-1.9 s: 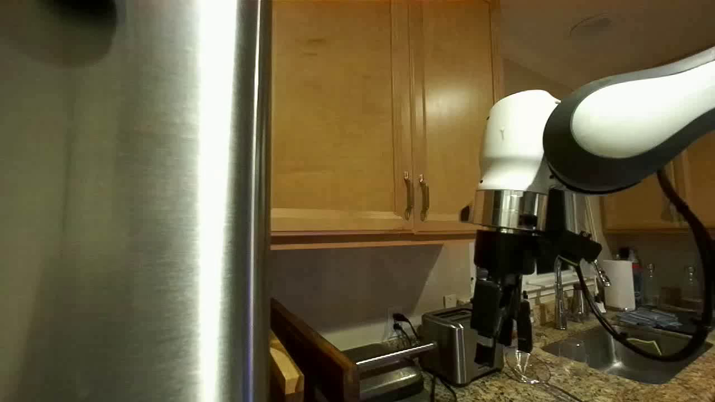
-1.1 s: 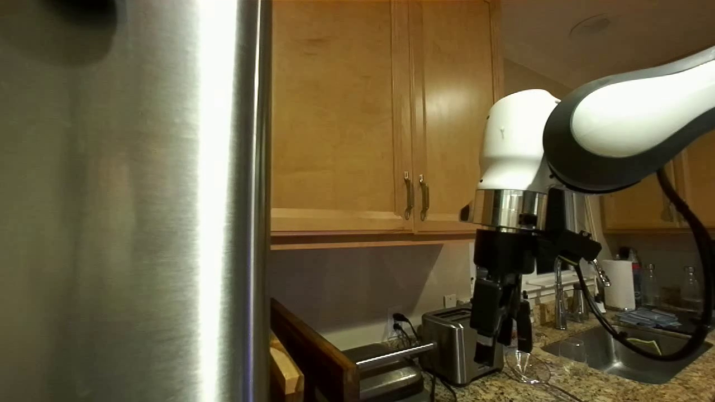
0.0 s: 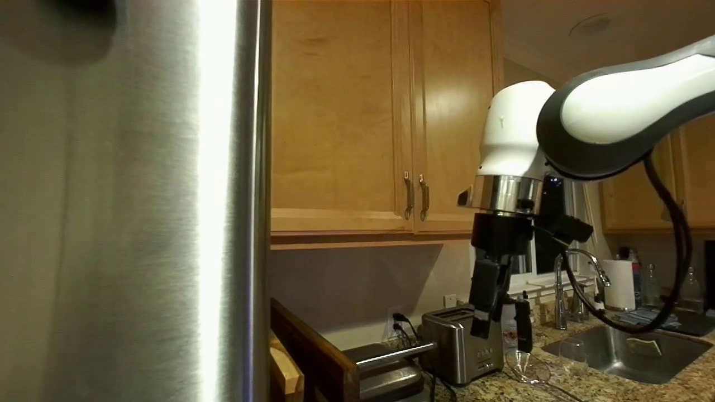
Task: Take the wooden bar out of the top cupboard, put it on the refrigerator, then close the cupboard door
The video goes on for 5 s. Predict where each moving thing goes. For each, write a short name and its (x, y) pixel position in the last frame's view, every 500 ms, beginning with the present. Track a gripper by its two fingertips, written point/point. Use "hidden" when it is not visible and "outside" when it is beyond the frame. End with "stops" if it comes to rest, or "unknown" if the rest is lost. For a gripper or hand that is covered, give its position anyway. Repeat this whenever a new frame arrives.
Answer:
gripper: (492, 321)/(480, 337) (477, 255)/(461, 261) (476, 213)/(455, 217) (475, 214)/(454, 219) (462, 201)/(440, 206) (446, 203)/(423, 207) (449, 196)/(426, 202) (441, 205)/(418, 210) (431, 205)/(418, 207) (427, 206)/(423, 207) (433, 205)/(429, 206)

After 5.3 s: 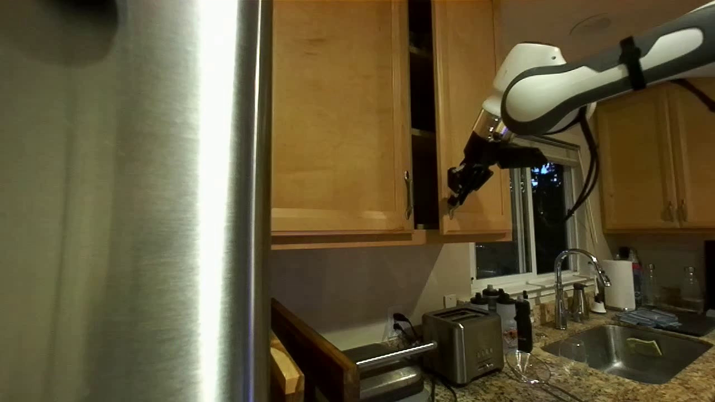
wooden cupboard door: (470, 112) (490, 112) (510, 112) (529, 112) (542, 112) (555, 112) (573, 112) (586, 112) (593, 112) stops
gripper: (459, 203)/(454, 203) (536, 197)/(530, 198) (589, 221)/(573, 226) (567, 222)/(542, 225) (527, 208)/(501, 218) (548, 195)/(525, 215) (606, 186)/(583, 212) (609, 185)/(586, 210) (532, 191)/(509, 205) (495, 204)/(471, 211) (496, 204)/(471, 211)

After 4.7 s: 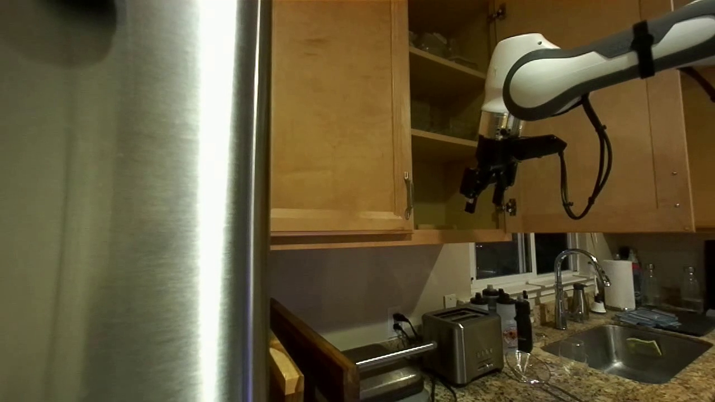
gripper: (496, 204)/(471, 211) (494, 205)/(470, 213) (482, 204)/(464, 209) (463, 200)/(453, 206) (454, 199)/(447, 206) (447, 198)/(443, 206) (435, 200)/(438, 210) (426, 210)/(435, 219) (420, 216)/(435, 224) (416, 223)/(433, 230) (423, 229)/(434, 232)

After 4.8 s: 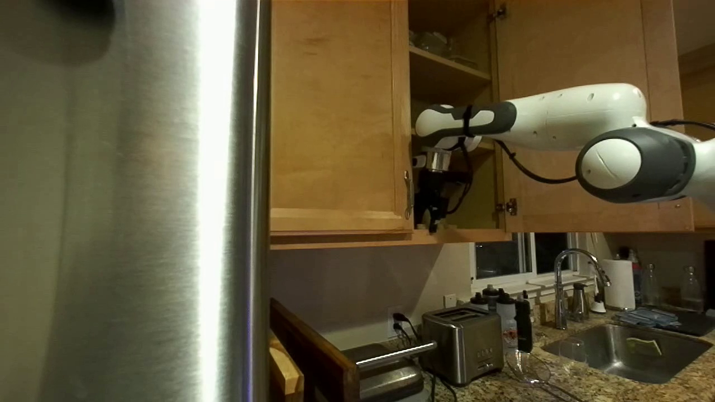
light wooden bar: (438, 228) (447, 226) (447, 226) (447, 227) (446, 228) (445, 228) (444, 225) (444, 220) stops
gripper: (419, 228)/(433, 233) (425, 225)/(432, 227) (425, 225)/(431, 227) (422, 227)/(430, 230) (417, 222)/(433, 228) (421, 226)/(430, 230) (422, 227)/(427, 229) (422, 213)/(427, 216) (421, 209)/(425, 211) (418, 209)/(423, 211) (416, 210)/(420, 213)

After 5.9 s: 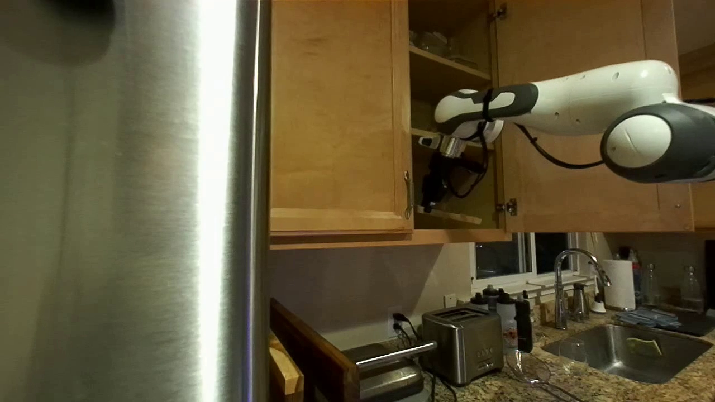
light wooden bar: (449, 216) (453, 209) (459, 206) (465, 211) (464, 215) (450, 221) (418, 214) (406, 213) (400, 215) (395, 223) (374, 220)
gripper: (425, 209)/(428, 212) (431, 202)/(435, 205) (432, 193)/(436, 196) (440, 198)/(445, 201) (441, 199)/(446, 203) (424, 204)/(431, 205) (389, 183)/(398, 182) (375, 178)/(386, 176) (375, 179)/(386, 177) (362, 183)/(375, 180) (341, 162)/(356, 155)

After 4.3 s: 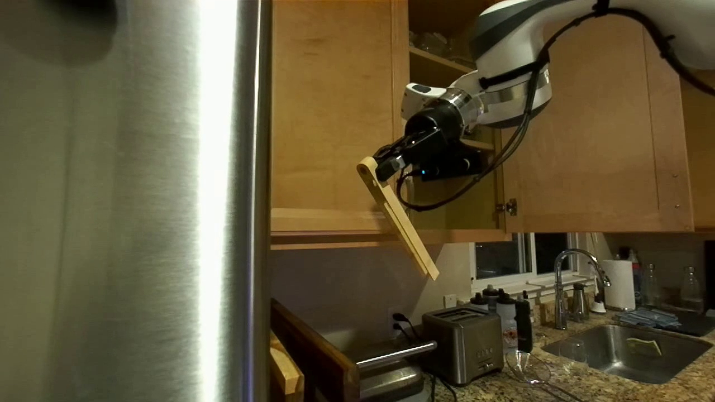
light wooden bar: (398, 217) (388, 225) (359, 216) (331, 212) (303, 228) (276, 245) (261, 258) (269, 260) stops
gripper: (368, 180)/(379, 178) (355, 179)/(370, 174) (323, 145)/(337, 136) (301, 131)/(314, 119) (276, 151)/(286, 142) (255, 158)/(264, 148) (253, 160)/(267, 147) (264, 172)/(308, 148) (327, 216)/(377, 200) (418, 260)/(471, 251) (465, 245)/(508, 242)

